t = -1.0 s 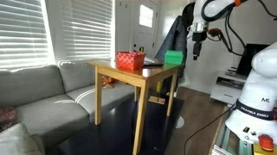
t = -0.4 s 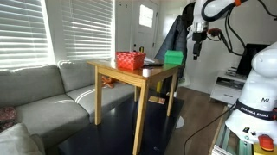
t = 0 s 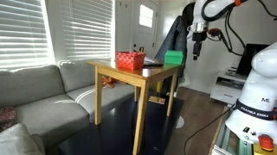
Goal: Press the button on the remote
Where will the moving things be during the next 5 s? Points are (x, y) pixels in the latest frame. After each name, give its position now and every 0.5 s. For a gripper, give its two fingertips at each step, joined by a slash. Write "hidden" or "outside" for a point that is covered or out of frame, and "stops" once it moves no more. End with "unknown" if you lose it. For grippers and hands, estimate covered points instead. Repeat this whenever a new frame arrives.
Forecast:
gripper: (197, 56)/(195, 60) (197, 56)/(195, 60) (186, 52)/(184, 55) (169, 50)/(168, 51) (161, 53)/(161, 53) (160, 57)/(160, 57) (160, 58)/(160, 58) (160, 60)/(160, 60) (158, 61)/(158, 61) (157, 63)/(157, 63) (157, 63)/(157, 63)

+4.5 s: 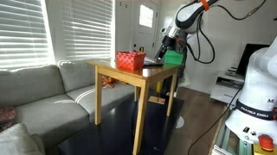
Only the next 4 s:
gripper: (157, 63)/(157, 63) (157, 63)/(157, 63) (157, 63)/(157, 63) (156, 63)/(156, 63) (156, 63)/(156, 63) (156, 63)/(156, 63) (156, 62)/(156, 62) (160, 59)/(160, 59) (172, 48)/(170, 47)

